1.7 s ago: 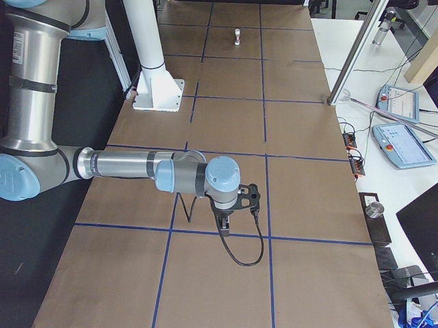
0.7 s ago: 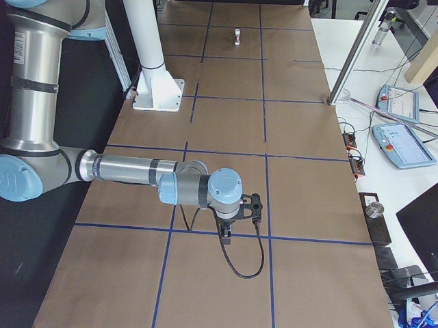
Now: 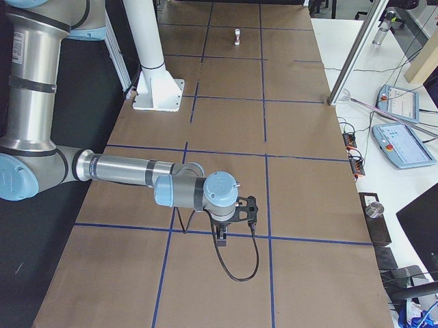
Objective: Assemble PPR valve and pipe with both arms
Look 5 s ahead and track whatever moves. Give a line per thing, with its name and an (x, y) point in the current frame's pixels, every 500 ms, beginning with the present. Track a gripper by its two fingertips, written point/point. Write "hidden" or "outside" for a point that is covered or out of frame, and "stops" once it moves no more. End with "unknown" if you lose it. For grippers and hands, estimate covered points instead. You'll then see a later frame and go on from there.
white PPR valve: (237, 37) (237, 37) (237, 37) (237, 37) (237, 37) (237, 37) (238, 38) (241, 40) (243, 42) (243, 55) (242, 74)
robot's left gripper: outside outside/(232, 2) (236, 9)/(234, 14) (236, 21)/(234, 27) (236, 30)/(233, 36) (237, 31)/(235, 37) (237, 32)/(235, 37) (237, 34)/(236, 37) (241, 35)/(240, 38) (241, 54)/(240, 57) (241, 76)/(240, 79)

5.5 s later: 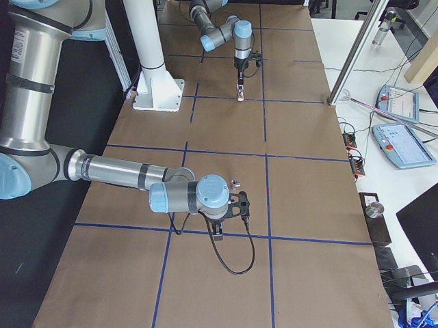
robot's left gripper: (239, 88)/(239, 91) (238, 88)/(238, 92) (238, 88)/(238, 92) (238, 88)/(238, 92) (238, 86)/(238, 93) (239, 83)/(239, 92) (236, 76)/(235, 84) (235, 72)/(234, 80) stops
robot's right gripper: (216, 208)/(219, 232) (216, 208)/(219, 232) (216, 208)/(218, 232) (216, 208)/(218, 232) (216, 208)/(218, 232) (215, 208)/(218, 232) (220, 197)/(221, 219) (225, 184)/(225, 204) (230, 176)/(230, 195) stops

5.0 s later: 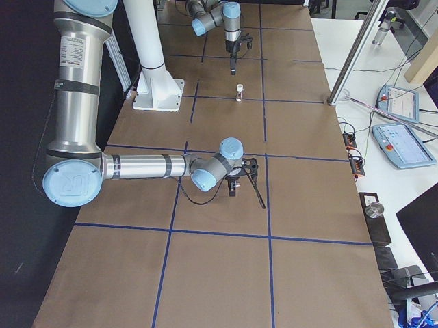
small metal pipe fitting: (235, 184) (236, 179) (237, 163) (235, 124) (234, 98) (234, 84) (236, 83) stops
robot's left gripper: (233, 70)/(232, 77) (233, 70)/(232, 77) (233, 68)/(232, 75) (231, 63)/(229, 69) (230, 60)/(229, 66) (228, 57)/(227, 63) stops
robot's right gripper: (232, 177)/(232, 193) (233, 181)/(233, 188) (237, 163)/(237, 168) (237, 121)/(236, 126) (231, 88)/(230, 92) (234, 75)/(232, 79) (238, 77)/(236, 81) (239, 79)/(237, 82) stops

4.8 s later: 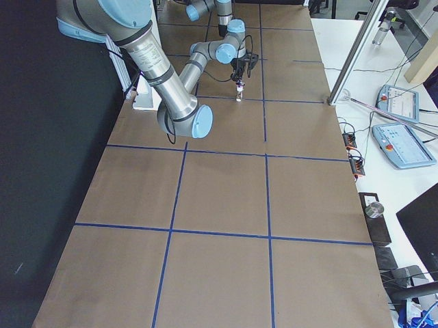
robot's left gripper: (227, 55)/(226, 61) (227, 55)/(226, 61) (227, 54)/(226, 60) (227, 48)/(226, 55) (229, 36)/(227, 43) (233, 21)/(229, 28) (237, 6)/(232, 12) outside/(234, 2) outside/(229, 0) stops
robot's right gripper: (240, 82)/(238, 85) (240, 82)/(237, 87) (240, 73)/(234, 84) (230, 84)/(224, 97) (226, 113)/(223, 129) (223, 153)/(224, 172) (222, 180)/(226, 202) (223, 193)/(230, 215) stops

